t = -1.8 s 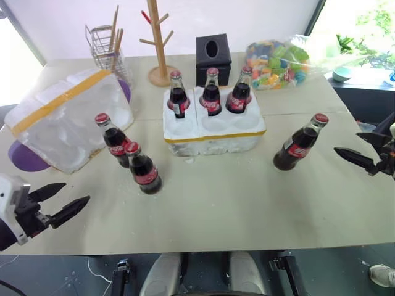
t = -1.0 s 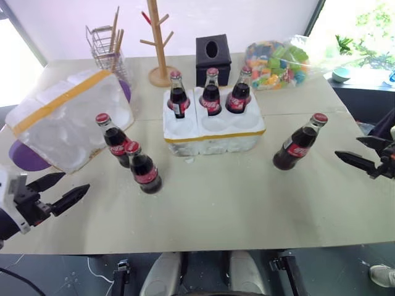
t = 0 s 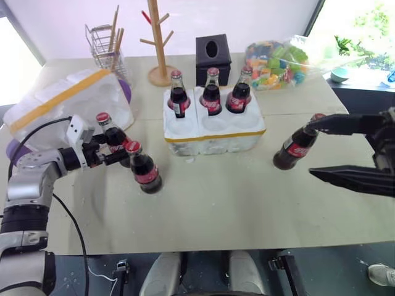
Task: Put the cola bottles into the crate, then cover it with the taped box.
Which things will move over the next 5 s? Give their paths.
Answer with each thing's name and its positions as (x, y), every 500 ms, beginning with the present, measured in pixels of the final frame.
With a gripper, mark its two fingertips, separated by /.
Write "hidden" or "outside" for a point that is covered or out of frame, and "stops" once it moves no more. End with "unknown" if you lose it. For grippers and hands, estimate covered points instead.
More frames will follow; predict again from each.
glass cola bottle: (116, 141) (140, 103) (177, 84) (176, 97) (178, 109) (180, 113) (180, 113) (180, 113) hidden (180, 113) (180, 113)
glass cola bottle: (144, 170) (144, 170) (144, 170) (144, 170) (144, 170) (144, 170) (145, 168) (147, 166) (170, 131) (208, 104) (218, 94)
left gripper: (114, 135)/(131, 152) (142, 99)/(159, 115) (180, 83)/(195, 97) (178, 94)/(190, 113) (179, 102)/(190, 124) (146, 105)/(154, 130) (130, 123)/(139, 151) (143, 151)/(153, 182) (188, 125)/(192, 152) (221, 102)/(231, 121) (222, 91)/(238, 103)
right gripper: (307, 125)/(308, 170) (302, 125)/(298, 165) (303, 124)/(294, 158) (305, 122)/(294, 156) (302, 122)/(291, 156) (293, 125)/(284, 158) (287, 128)/(280, 161) (284, 131)/(278, 165) (283, 132)/(277, 166) stops

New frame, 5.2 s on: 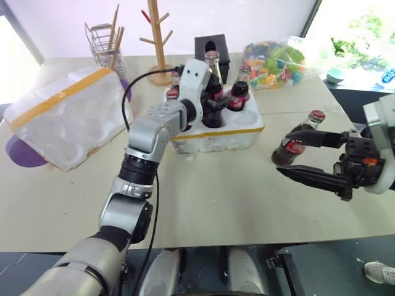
glass cola bottle: (180, 113) (180, 113) (180, 113) (180, 113) (180, 113) (178, 114) (175, 114) (175, 114) (164, 116) (169, 115) (170, 115)
glass cola bottle: (212, 92) (214, 103) (214, 111) (214, 111) (214, 111) (212, 111) (210, 110) (210, 110) (199, 110) (204, 110) (206, 110)
glass cola bottle: (296, 141) (296, 141) (296, 141) (296, 141) (296, 141) (278, 122) (250, 92) (243, 109) (231, 107) (235, 107) (236, 107)
white foam box with yellow tape: (70, 120) (70, 120) (70, 120) (70, 120) (70, 120) (68, 121) (63, 122) (63, 122) (54, 128) (58, 124) (62, 120)
left gripper: (215, 88)/(231, 99) (216, 66)/(231, 87) (216, 33)/(231, 68) (177, 90)/(182, 123) (169, 123)/(170, 155) (164, 125)/(166, 157) (158, 120)/(164, 150) (157, 121)/(163, 152) (12, 130)/(33, 160) outside (28, 147)/(39, 164)
right gripper: (285, 136)/(276, 168) (293, 141)/(283, 172) (303, 149)/(291, 177) (303, 147)/(288, 164) (292, 135)/(276, 143) (273, 117)/(256, 124) (244, 94)/(228, 102) (243, 102)/(226, 118) (281, 89)/(274, 118) (263, 94)/(260, 125) (265, 100)/(260, 131)

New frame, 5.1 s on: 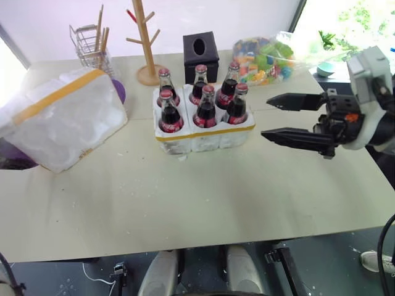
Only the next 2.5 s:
white foam box with yellow tape: (63, 120) (104, 92) (157, 58) (199, 53) (201, 72) (204, 91)
left gripper: (28, 147)/(39, 164) (61, 117)/(68, 129) (102, 77)/(107, 88) (136, 66)/(141, 78) (117, 69)/(130, 92) (99, 73)/(120, 106)
right gripper: (266, 102)/(260, 133) (268, 106)/(261, 135) (270, 109)/(260, 136) (272, 113)/(260, 137) (277, 119)/(265, 141) (281, 126)/(269, 146)

